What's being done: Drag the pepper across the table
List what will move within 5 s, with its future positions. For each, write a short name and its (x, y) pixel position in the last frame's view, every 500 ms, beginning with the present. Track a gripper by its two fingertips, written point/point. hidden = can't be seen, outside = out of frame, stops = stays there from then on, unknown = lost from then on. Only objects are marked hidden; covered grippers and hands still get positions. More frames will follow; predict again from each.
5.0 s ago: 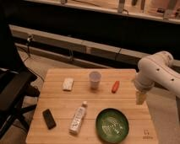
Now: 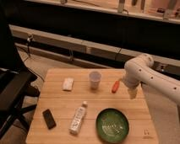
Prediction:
robot's right gripper: (131, 99)/(120, 83) (131, 99)/(119, 83) (129, 98)/(116, 84) (129, 98)/(115, 84) (128, 98)/(114, 85) (127, 98)/(113, 86) (126, 98)/(112, 86) (126, 98)/(111, 86) (125, 98)/(111, 86) (125, 96)/(111, 85) (123, 94)/(109, 83)

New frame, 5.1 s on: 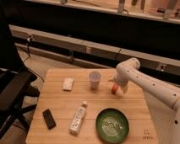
red pepper: (116, 87) (115, 87) (115, 87) (115, 88) (114, 88) (114, 88) (114, 88) stops
robot's right gripper: (123, 94)/(109, 83) (122, 92)/(109, 83) (117, 89)/(112, 86) (115, 87)/(113, 86) (115, 87)/(114, 86) (114, 87)/(113, 86) (115, 89)/(114, 88) (114, 88)/(113, 88) (114, 89)/(113, 88) stops

